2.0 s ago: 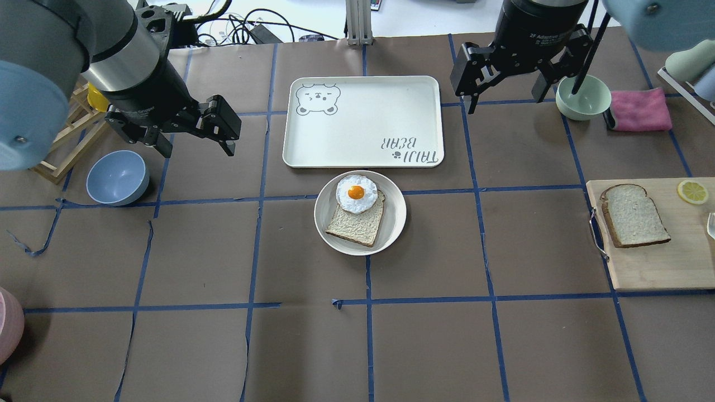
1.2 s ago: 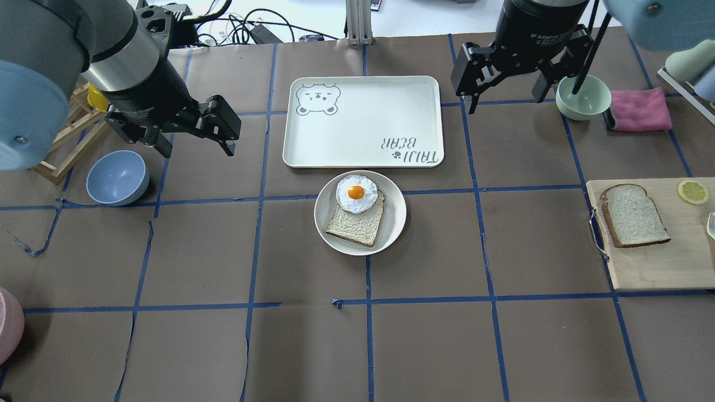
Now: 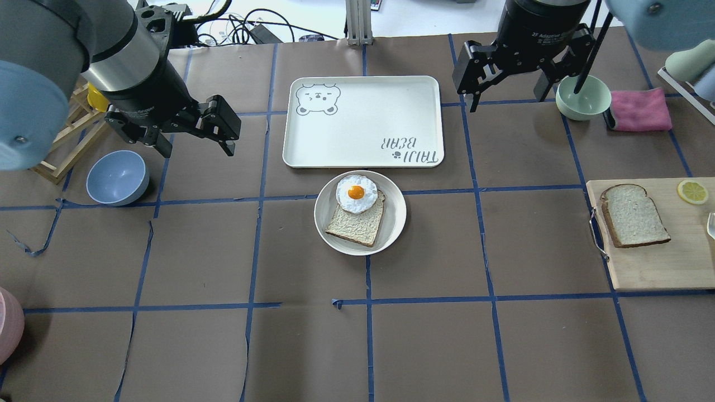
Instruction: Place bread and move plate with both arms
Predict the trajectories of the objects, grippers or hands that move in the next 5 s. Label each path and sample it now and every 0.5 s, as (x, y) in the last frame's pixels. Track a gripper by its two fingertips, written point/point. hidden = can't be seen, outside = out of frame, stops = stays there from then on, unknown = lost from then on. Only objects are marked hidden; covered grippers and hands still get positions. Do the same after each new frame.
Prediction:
robot's right gripper: (472, 107)/(535, 98) (472, 105)/(535, 96) (488, 101)/(551, 93) (586, 112)/(642, 111) (651, 155)/(691, 153) (654, 186)/(687, 184) (634, 205)/(663, 204) (632, 211)/(656, 210) (644, 215)/(649, 215) (653, 219)/(655, 219) (661, 213)/(663, 213)

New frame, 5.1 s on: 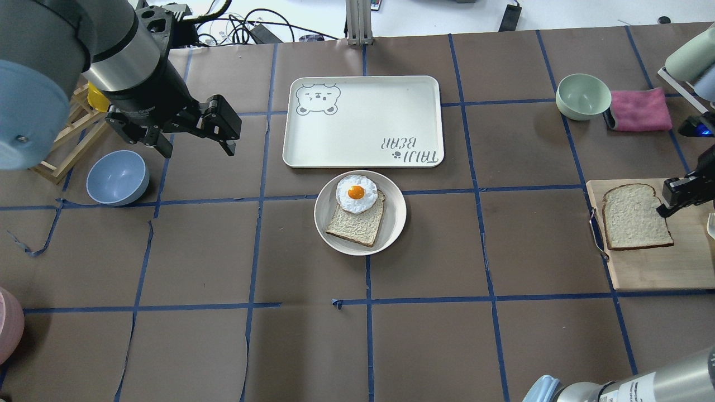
bread slice with dark crust: (637, 217) (625, 192) (580, 166) (479, 176) (376, 187) (348, 193) (353, 198) (349, 201) (349, 203) stops
robot's left gripper: (173, 153)/(231, 151) (173, 153)/(231, 151) (173, 153)/(231, 151) (173, 153)/(231, 151) (173, 153)/(231, 151) (173, 153)/(231, 151) (173, 153)/(231, 151) (173, 153)/(230, 152) (182, 161)/(238, 158) (221, 173)/(270, 160) (261, 191)/(300, 171)
robot's right gripper: (662, 211)/(663, 210) (654, 186)/(655, 186) (555, 149)/(557, 149) (386, 155)/(387, 155) (351, 187)/(352, 187) (366, 189)/(367, 189) (373, 195)/(374, 196) (365, 199)/(366, 199) (366, 201)/(367, 201) (365, 183)/(386, 187) (387, 111)/(432, 117)

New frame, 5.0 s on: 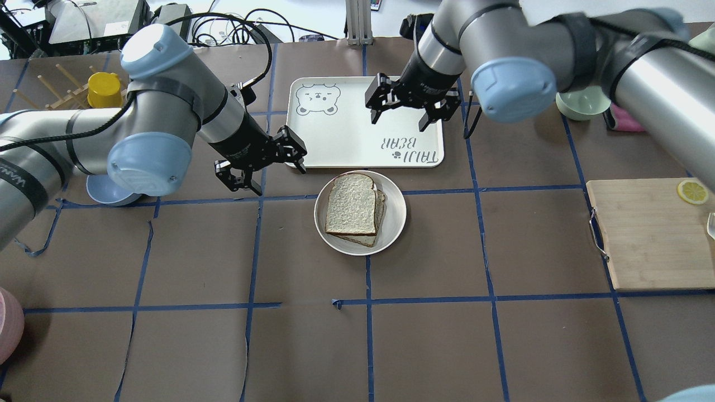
bread slice with dark crust: (352, 205) (352, 205) (352, 205) (353, 200) (354, 187) (356, 172) (355, 132) (355, 112) (356, 117) stops
round white plate: (360, 212) (360, 212) (360, 212) (360, 209) (360, 202) (361, 185) (361, 143) (360, 120) stops
pale bread slice: (356, 218) (356, 218) (356, 218) (358, 213) (363, 201) (364, 185) (364, 145) (363, 123) stops
robot's left gripper: (259, 190)/(299, 170) (281, 208)/(317, 190) (295, 215)/(322, 203) (307, 216)/(319, 211) (314, 212)/(316, 211) (314, 195)/(316, 195) (313, 155)/(314, 154) (317, 128)/(318, 127) (318, 132)/(320, 131) (301, 131)/(325, 119) (269, 134)/(311, 116)
robot's right gripper: (383, 114)/(427, 120) (475, 94)/(530, 87) (506, 98)/(567, 88) (506, 94)/(570, 92) (503, 93)/(567, 92) (499, 94)/(562, 94) (499, 94)/(562, 94) stops

